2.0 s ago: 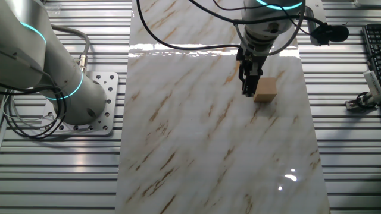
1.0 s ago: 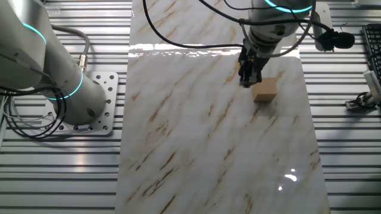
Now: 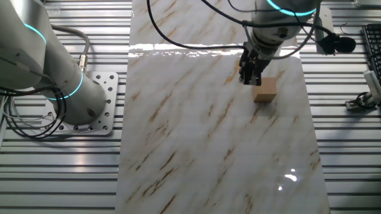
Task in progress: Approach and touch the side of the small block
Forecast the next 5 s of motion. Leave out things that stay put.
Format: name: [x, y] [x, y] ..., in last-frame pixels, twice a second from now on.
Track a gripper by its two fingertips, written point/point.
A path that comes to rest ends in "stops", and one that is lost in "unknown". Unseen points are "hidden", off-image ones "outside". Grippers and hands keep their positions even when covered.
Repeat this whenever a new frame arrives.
gripper: [243, 81]/[243, 81] [242, 80]/[242, 80] [241, 83]/[241, 83] [240, 84]/[240, 84] [238, 85]/[238, 85] [236, 86]/[236, 86] [239, 85]/[239, 85] [244, 85]/[244, 85] stops

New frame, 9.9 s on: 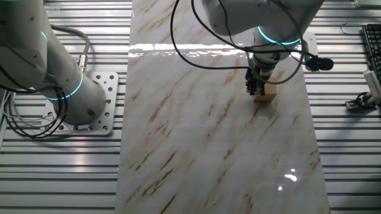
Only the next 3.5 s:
gripper: [250, 91]/[250, 91] [255, 91]/[255, 91] [251, 90]/[251, 90] [248, 87]/[248, 87] [247, 84]/[247, 84] stops

